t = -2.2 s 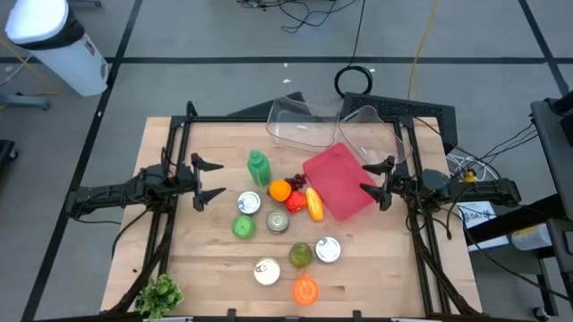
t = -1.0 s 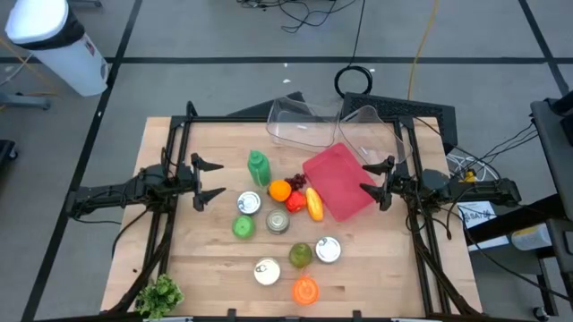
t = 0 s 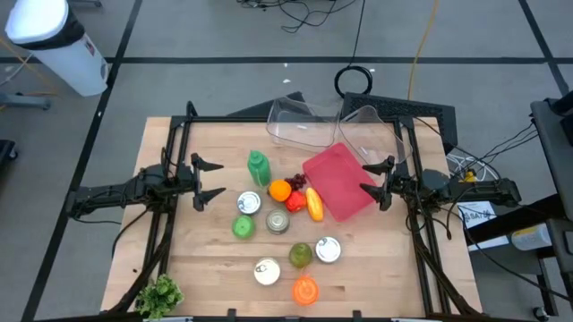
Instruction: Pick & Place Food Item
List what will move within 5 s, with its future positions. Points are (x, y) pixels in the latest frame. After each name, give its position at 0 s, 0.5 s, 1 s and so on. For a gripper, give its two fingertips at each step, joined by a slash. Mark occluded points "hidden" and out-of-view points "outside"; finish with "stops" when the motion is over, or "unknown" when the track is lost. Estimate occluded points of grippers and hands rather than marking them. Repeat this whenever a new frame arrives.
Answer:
green bottle: (259, 168) (259, 168) (259, 168) (259, 168) (259, 168) (259, 168) (259, 168) (268, 148) (273, 129) (279, 119) (287, 131)
robot's left gripper: (224, 167)/(227, 189) (223, 164)/(224, 185) (216, 148)/(224, 162) (231, 150)/(240, 166) (245, 148)/(255, 165) (256, 149)/(266, 166) (258, 152)/(264, 162) (266, 133)/(273, 145) (269, 98)/(278, 109) (279, 103)/(287, 113) (285, 114)/(293, 123)

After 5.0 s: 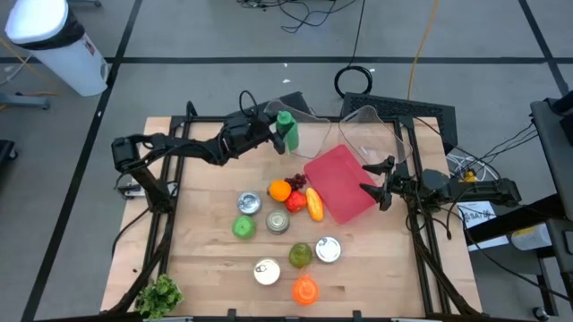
green bottle: (287, 131) (290, 132) (303, 131) (320, 122) (316, 114) (316, 115) (318, 117) (322, 119) (303, 116) (279, 114) (280, 118)
robot's left gripper: (285, 114)/(293, 123) (287, 114)/(294, 123) (300, 113)/(308, 121) (317, 104)/(326, 112) (314, 97)/(323, 104) (314, 98)/(323, 106) (319, 101)/(327, 109) (324, 102)/(332, 110) (306, 96)/(315, 105) (279, 97)/(287, 105) (282, 104)/(290, 113)

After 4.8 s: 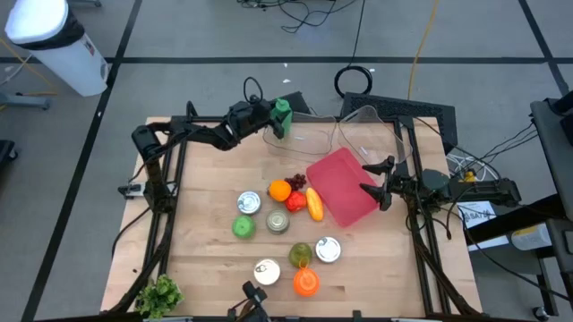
robot's left gripper: (282, 103)/(290, 111) (278, 101)/(288, 111) (277, 98)/(291, 111) (269, 89)/(284, 104) (292, 160)/(291, 182) (294, 244)/(284, 267) (303, 258)/(295, 283) (304, 259)/(295, 286) (312, 265)/(303, 291) (312, 270)/(301, 295) (313, 266)/(305, 288)

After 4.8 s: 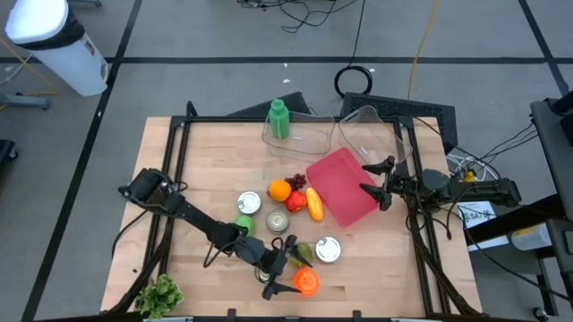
orange bottle: (306, 282) (309, 280) (313, 280) (315, 278) (315, 276) (315, 276) (315, 276) (315, 276) (314, 276) (311, 274) (307, 255)
robot's left gripper: (313, 267)/(303, 292) (312, 270)/(306, 285) (311, 273)/(308, 280) (314, 253)/(312, 267) (313, 249)/(310, 270) (294, 237)/(291, 259) (283, 216)/(284, 236) stops
robot's right gripper: (357, 188)/(360, 172) (357, 188)/(360, 172) (357, 188)/(360, 172) (357, 188)/(360, 172) (359, 187)/(359, 174) (361, 176)/(362, 167) (361, 208)/(353, 193) (333, 283)/(319, 260) (317, 284)/(305, 262) (313, 283)/(303, 265) (311, 281)/(304, 267)

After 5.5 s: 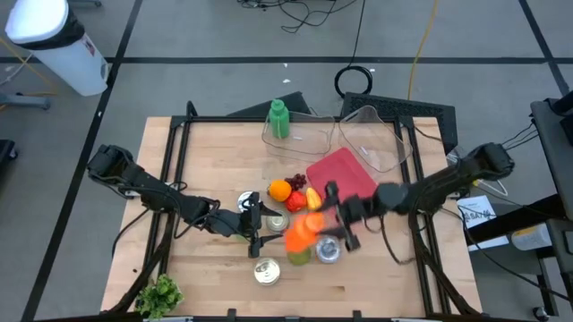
orange bottle: (304, 232) (304, 193) (304, 154) (304, 123) stops
silver pull-tab can: (328, 250) (328, 250) (328, 250) (328, 250) (328, 250) (328, 250) (328, 250) (328, 250) (328, 250) (329, 253) (334, 263)
robot's left gripper: (283, 215)/(283, 235) (283, 211)/(284, 231) (284, 189)/(288, 208) (283, 182)/(287, 201) (283, 182)/(287, 201) (283, 182)/(287, 201) (282, 181)/(285, 200) (268, 185)/(268, 205) (260, 186)/(258, 204) (263, 194)/(262, 210) (264, 196)/(262, 212)
robot's right gripper: (313, 230)/(308, 214) (303, 131)/(306, 120) (295, 109)/(300, 102) (296, 111)/(302, 104) (296, 112)/(303, 103) (291, 118)/(299, 105) (303, 125)/(311, 109) (323, 205)/(321, 184) (331, 270)/(328, 249) (329, 284)/(327, 267) (344, 271)/(346, 258)

